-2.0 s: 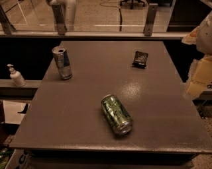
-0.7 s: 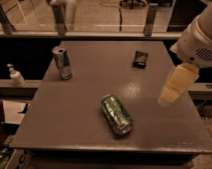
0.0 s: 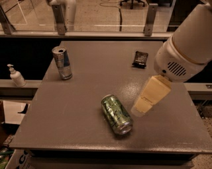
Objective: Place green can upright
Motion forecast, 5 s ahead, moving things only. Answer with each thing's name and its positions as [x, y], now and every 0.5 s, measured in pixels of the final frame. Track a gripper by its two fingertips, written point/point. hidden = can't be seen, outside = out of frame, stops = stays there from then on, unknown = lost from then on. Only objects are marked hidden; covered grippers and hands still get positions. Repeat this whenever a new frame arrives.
green soda can: [117, 115] [117, 115] [117, 115] [117, 115] [117, 115] [117, 115] [117, 115] [117, 115] [118, 114] [120, 113] [122, 110]
robot gripper with yellow fingers: [136, 113]/[158, 60] [117, 119]/[143, 68] [104, 123]/[134, 76] [93, 127]/[127, 82] [83, 131]/[121, 89] [81, 127]/[120, 94] [82, 125]/[121, 97] [87, 124]/[125, 98] [94, 122]/[129, 101] [101, 119]/[130, 102] [109, 115]/[129, 102]

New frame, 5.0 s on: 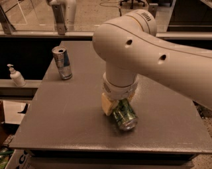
green soda can: [122, 110] [124, 103] [127, 92] [129, 83] [132, 76] [133, 78] [132, 79] [132, 81] [134, 82] [135, 84] [135, 86]
robot gripper with yellow fingers: [109, 115]/[129, 102] [110, 107]/[129, 94] [111, 94]/[127, 83] [113, 82]/[125, 71] [117, 72]/[127, 61] [119, 74]/[128, 63] [118, 75]/[128, 63] [119, 77]/[129, 65] [122, 80]/[131, 67] [124, 83]/[133, 69] [124, 89]/[132, 72]

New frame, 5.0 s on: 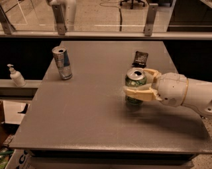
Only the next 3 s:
green soda can: [135, 86] [134, 90] [134, 91] [134, 91] [138, 92] stops
robot gripper with yellow fingers: [124, 89]/[132, 72] [124, 94]/[132, 75] [125, 96]/[132, 76] [125, 96]/[132, 76] [127, 98]/[137, 77] [135, 113]/[150, 73] [144, 118]/[161, 72]

